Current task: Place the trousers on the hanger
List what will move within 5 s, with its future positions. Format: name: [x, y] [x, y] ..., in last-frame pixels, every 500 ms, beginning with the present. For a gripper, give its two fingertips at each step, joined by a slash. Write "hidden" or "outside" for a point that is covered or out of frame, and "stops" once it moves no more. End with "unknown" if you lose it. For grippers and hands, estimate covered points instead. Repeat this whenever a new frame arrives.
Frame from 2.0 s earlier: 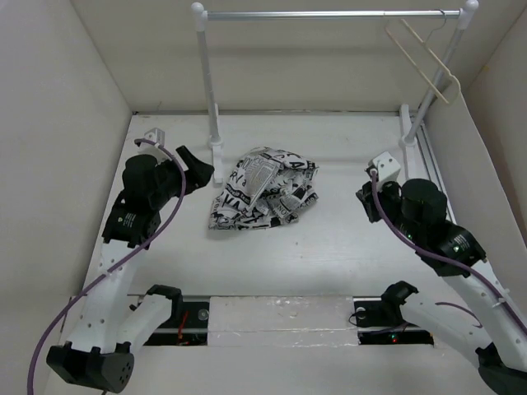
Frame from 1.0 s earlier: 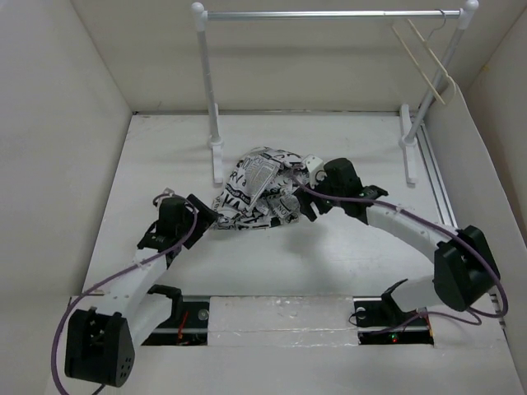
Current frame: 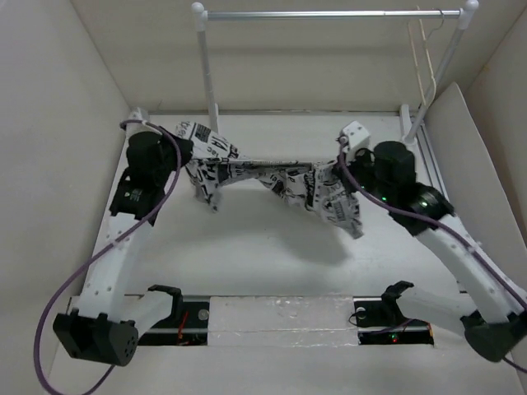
newspaper-print trousers: [276, 176] [247, 228] [247, 229] [247, 229] [260, 213] [276, 218] [280, 220] [280, 221] [289, 218] [306, 212] [306, 212]
robot's left gripper: [188, 143]/[190, 141] [160, 169]/[178, 158] [227, 178]/[253, 174] [281, 242]/[307, 254] [304, 248]/[306, 249] [346, 263]/[371, 281] [231, 198]/[253, 187] [165, 230]/[179, 207] [176, 225]/[179, 220] [171, 207]/[172, 206] [152, 194]/[161, 182]
robot's right gripper: [333, 167]/[333, 167] [331, 254]/[343, 237] [338, 233]/[353, 226] [340, 238]/[346, 237] [363, 186]/[363, 186] [377, 161]/[394, 164] [347, 224]/[357, 223] [356, 224]/[377, 225] [373, 225]/[374, 225] [414, 199]/[414, 199] [408, 186]/[425, 194]

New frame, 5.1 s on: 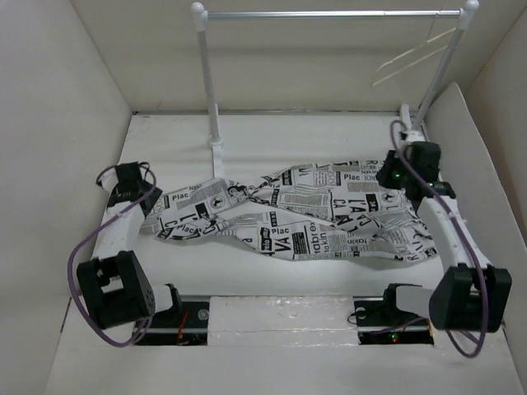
newspaper-print trousers: [306, 211] [306, 211] [306, 211] [303, 210] [295, 207] [295, 207] [295, 208] [292, 213] stops
robot's left gripper: [144, 211]/[153, 197] [141, 237]/[147, 222] [139, 225]/[140, 223] [124, 186]/[125, 183] [131, 163]/[138, 143] [162, 221]/[174, 201] [170, 248]/[174, 233] [143, 200]/[144, 198] [135, 228]/[136, 226] [124, 224]/[129, 218] [143, 189]/[156, 177]
robot's right gripper: [378, 176]/[380, 176] [314, 225]/[320, 220] [311, 232]/[317, 226] [316, 228]/[322, 222] [307, 226]/[315, 218] [311, 221]/[313, 219] [318, 222]/[323, 216] [328, 225]/[333, 219] [325, 230]/[330, 224] [331, 223]/[341, 213] [375, 192]/[377, 192]

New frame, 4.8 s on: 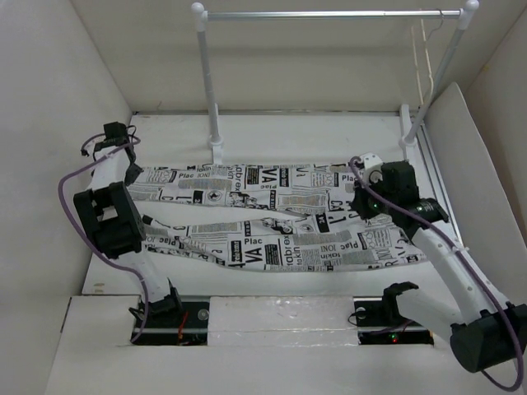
newspaper-print trousers: [290, 216] [290, 216] [290, 216] [290, 216] [290, 216] [294, 215] [298, 208] [298, 207] [298, 206] [299, 201] [300, 198]
robot's left gripper: [122, 194]/[132, 183] [154, 182]/[167, 170] [157, 171]/[168, 159] [157, 174]/[168, 162] [158, 175]/[163, 170] [159, 172]/[161, 171] [159, 152]/[168, 144] [161, 213]/[170, 202] [181, 242]/[186, 234] [173, 213]/[179, 206] [145, 205]/[152, 194]
robot's right gripper: [353, 205]/[353, 205] [409, 181]/[421, 187] [417, 158]/[429, 161] [403, 160]/[413, 161] [404, 163]/[412, 165] [415, 165]/[415, 165] [422, 133]/[435, 140] [354, 182]/[354, 182] [328, 204]/[328, 204] [333, 194]/[334, 194] [327, 209]/[336, 206]

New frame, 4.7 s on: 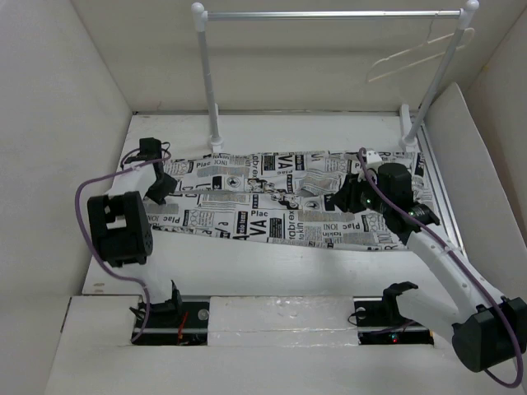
newspaper-print trousers: [300, 198] [300, 198] [300, 198] [300, 198] [300, 198] [299, 187] [298, 176] [297, 172] [296, 171] [296, 171] [295, 179]
robot's left gripper: [164, 201]/[171, 193] [143, 236]/[149, 225] [146, 223]/[147, 221] [149, 214]/[150, 212] [144, 208]/[145, 206] [134, 197]/[135, 195] [141, 169]/[141, 168] [138, 152]/[149, 139] [141, 189]/[153, 173] [153, 188]/[158, 180] [149, 185]/[150, 183]
robot's right gripper: [330, 198]/[335, 197] [329, 219]/[340, 214] [347, 227]/[364, 226] [401, 239]/[414, 250] [423, 242]/[430, 252] [431, 226]/[431, 226] [431, 157]/[431, 157] [419, 142]/[440, 156] [409, 173]/[411, 175] [394, 187]/[406, 199] [400, 189]/[400, 189]

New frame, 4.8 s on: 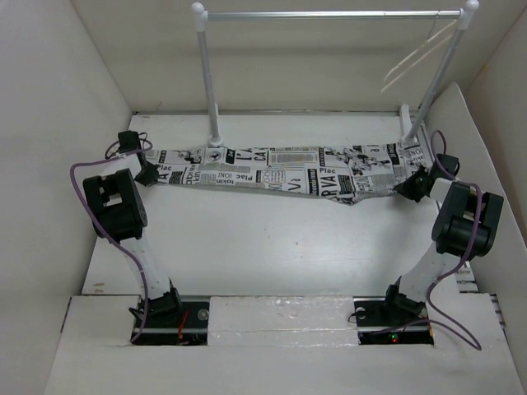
newspaper-print trousers: [296, 171] [293, 191] [289, 212] [288, 215] [285, 215] [330, 206] [324, 199] [296, 197] [267, 205] [251, 214] [237, 213]
robot's left gripper: [154, 182]/[155, 181] [139, 199]/[141, 198] [120, 226]/[132, 213] [200, 194]/[210, 188] [215, 206]/[217, 205] [287, 221]/[289, 221] [332, 240]/[334, 240] [215, 166]/[217, 165] [164, 162]/[166, 160] [185, 168]/[190, 164] [188, 205]/[190, 201]
robot's right gripper: [397, 189]/[397, 189] [402, 199]/[402, 199] [407, 224]/[425, 243] [422, 219]/[433, 238] [424, 202]/[424, 202] [458, 140]/[458, 140] [402, 116]/[402, 116] [297, 121]/[297, 121] [184, 165]/[201, 157] [268, 205]/[268, 205] [334, 229]/[334, 229]

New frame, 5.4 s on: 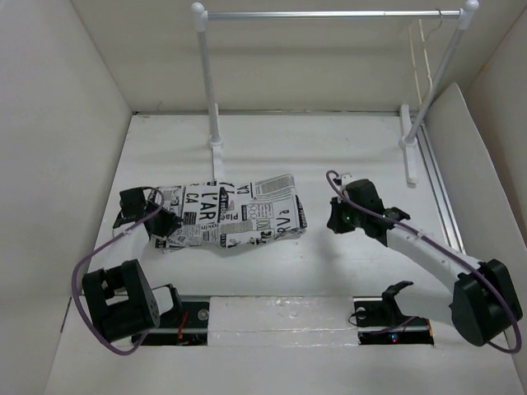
newspaper-print trousers: [228, 213] [228, 213] [232, 220] stops
cream clothes hanger: [422, 59] [423, 60] [424, 60] [424, 59] [425, 59] [426, 58] [425, 59] [425, 59] [423, 53] [413, 64] [380, 104]
robot's left gripper: [178, 223]/[180, 219] [226, 191]/[230, 189] [229, 229]/[234, 227] [231, 225]/[235, 224] [233, 211]/[238, 210] [235, 198]/[240, 197] [243, 193]/[248, 192] [252, 191]/[256, 191] [252, 193]/[257, 193] [258, 169]/[267, 168] [322, 126]/[336, 124]
robot's right gripper: [327, 225]/[327, 225] [291, 215]/[291, 215] [302, 218]/[302, 218] [304, 196]/[304, 196] [297, 190]/[297, 190] [300, 194]/[303, 192] [425, 63]/[451, 58] [431, 79]/[454, 78] [432, 76]/[432, 76] [422, 76]/[422, 76] [397, 115]/[397, 115]

